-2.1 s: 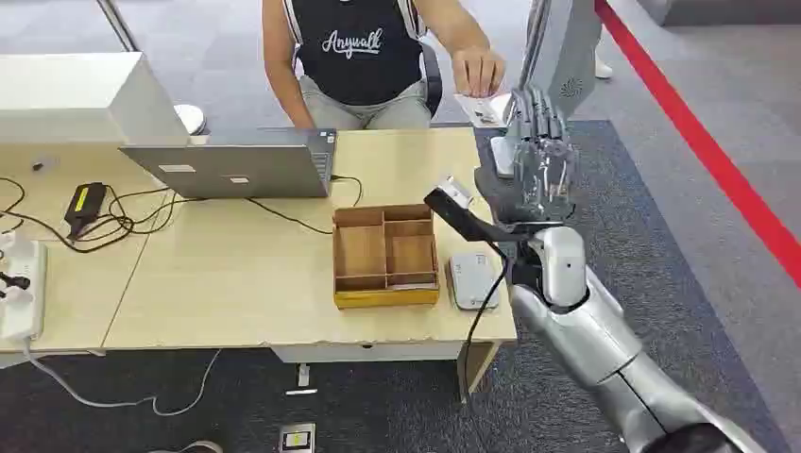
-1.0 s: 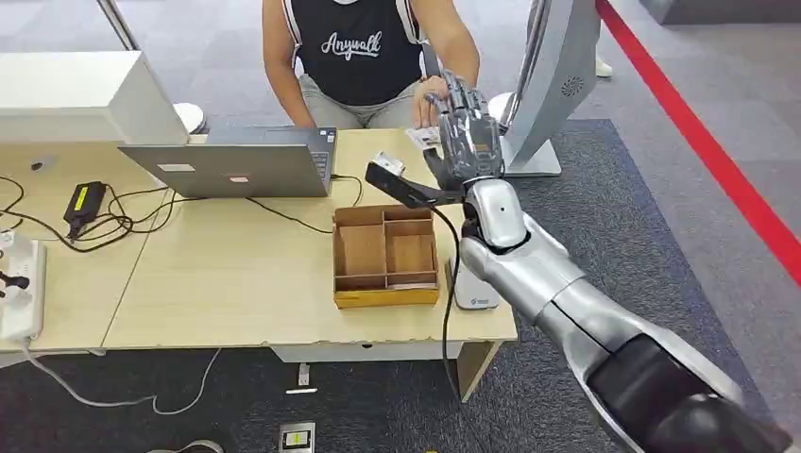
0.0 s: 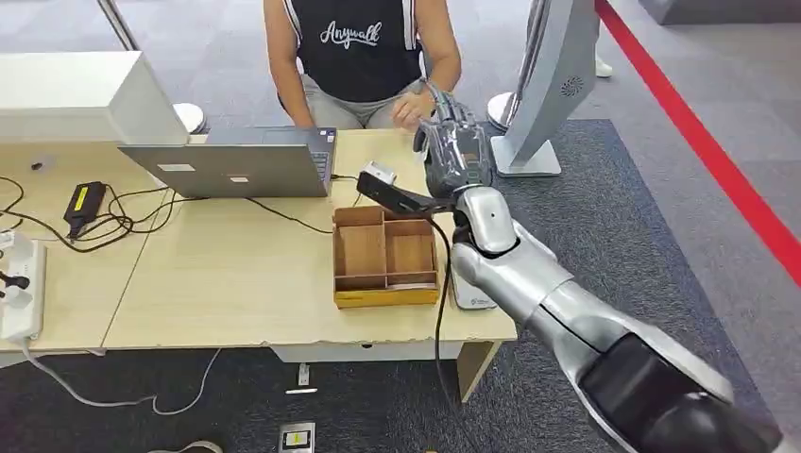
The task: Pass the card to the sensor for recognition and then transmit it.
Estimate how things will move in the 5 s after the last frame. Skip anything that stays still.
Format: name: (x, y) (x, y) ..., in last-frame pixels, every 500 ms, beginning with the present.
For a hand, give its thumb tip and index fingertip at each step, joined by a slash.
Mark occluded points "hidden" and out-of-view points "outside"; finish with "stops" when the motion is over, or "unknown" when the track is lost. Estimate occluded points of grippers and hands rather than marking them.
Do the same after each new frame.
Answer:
white ID card: (436, 148) (466, 171) (500, 202) (503, 215) (496, 229) (490, 247) (486, 257) (482, 263) (479, 264) (468, 264) (471, 248)
robot hand: (418, 148)/(423, 126) (452, 168)/(458, 149) (488, 198)/(496, 182) (494, 210)/(503, 195) (494, 221)/(503, 206) (498, 239)/(505, 225) (499, 251)/(506, 238) (497, 259)/(506, 247) (491, 261)/(499, 249) (479, 268)/(487, 255) (478, 245)/(486, 231)
human hand on the right: (394, 116)/(402, 125) (423, 128)/(444, 139) (422, 127)/(445, 140) (422, 126)/(444, 140) (424, 126)/(443, 140) (424, 126)/(443, 140) (424, 126)/(443, 140) (424, 126)/(443, 140) (424, 126)/(442, 140) (424, 126)/(442, 140) (427, 117)/(447, 126)

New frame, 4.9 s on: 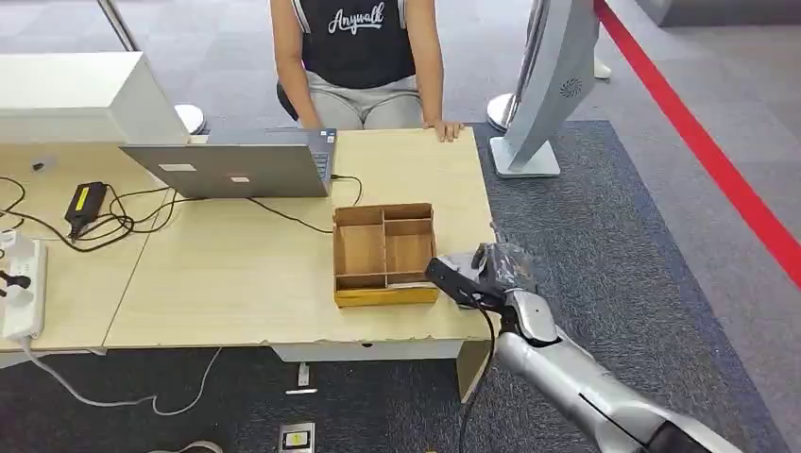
white ID card: (464, 265) (497, 179) (457, 140) hidden (360, 135) hidden hidden (452, 140) (453, 149) stops
robot hand: (474, 264)/(483, 252) (492, 170)/(499, 151) (443, 135)/(451, 115) (367, 143)/(368, 119) (353, 143)/(350, 120) (374, 143)/(370, 118) (365, 164)/(373, 101) (363, 152)/(369, 78) (349, 189)/(377, 120) (363, 244)/(391, 155) (382, 275)/(388, 189)
human hand on the right: (424, 126)/(442, 140) (437, 80)/(467, 69) (446, 79)/(468, 81) (384, 90)/(400, 101) (365, 106)/(374, 120) (380, 108)/(392, 123) (386, 104)/(397, 118) (439, 123)/(451, 131) (454, 134)/(466, 140) (450, 139)/(460, 146) (447, 135)/(460, 142)

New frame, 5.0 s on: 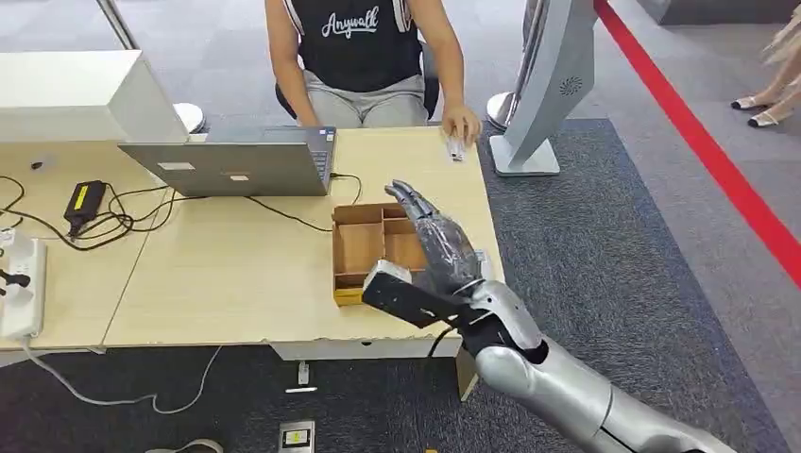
robot hand: (382, 274)/(388, 188) (385, 295)/(386, 211) (387, 303)/(385, 224) (388, 307)/(384, 231) (390, 311)/(383, 239) (398, 309)/(390, 240) (409, 304)/(402, 236) (414, 302)/(409, 233) (415, 306)/(409, 239) (418, 308)/(412, 243) (418, 297)/(413, 257)
human hand on the right: (447, 135)/(459, 141) (451, 137)/(469, 145) (452, 138)/(472, 147) (453, 138)/(473, 147) (453, 139)/(473, 148) (451, 138)/(473, 147) (452, 136)/(476, 146) (465, 132)/(484, 145) (404, 126)/(420, 138) (368, 132)/(384, 145) (377, 113)/(397, 127)

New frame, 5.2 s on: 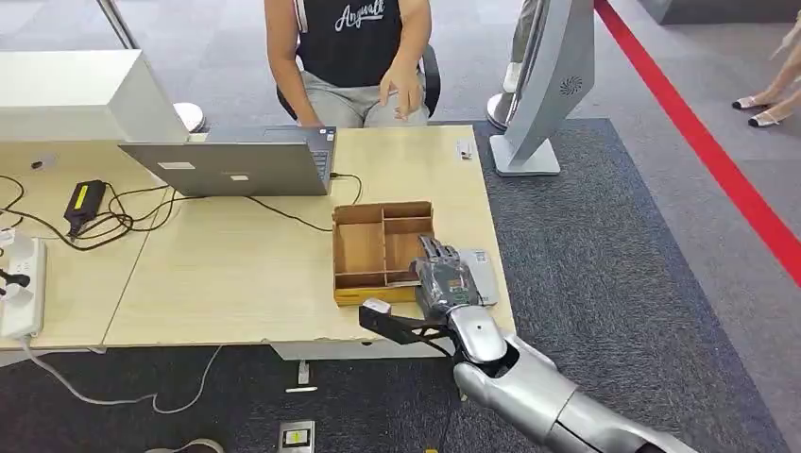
thin brownish card: (408, 283) (411, 287) (409, 287) (414, 250) (415, 208) (403, 164) (385, 138) hidden hidden hidden (458, 50)
robot hand: (418, 292)/(414, 264) (418, 290)/(416, 267) (417, 287)/(414, 267) (421, 235)/(424, 219) (420, 190)/(425, 172) (407, 146)/(410, 126) (387, 124)/(388, 100) (382, 116)/(390, 78) (388, 107)/(408, 48) (393, 98)/(427, 18) (579, 147)/(642, 78)
human hand on the right: (383, 104)/(404, 118) (389, 91)/(402, 108) (397, 96)/(403, 110) (399, 69)/(408, 99) (395, 80)/(404, 104) (392, 122)/(397, 148) (388, 126)/(397, 145) (398, 100)/(412, 111) (418, 71)/(434, 79) (438, 43)/(456, 48) (451, 48)/(469, 51)
human hand on the left: (325, 130)/(319, 141) (325, 130)/(319, 141) (325, 130)/(319, 141) (342, 118)/(345, 126) (359, 104)/(361, 116) (352, 118)/(354, 127) (353, 116)/(353, 126) (379, 120)/(379, 133) (416, 133)/(417, 148) (453, 145)/(454, 163) (479, 160)/(472, 177)

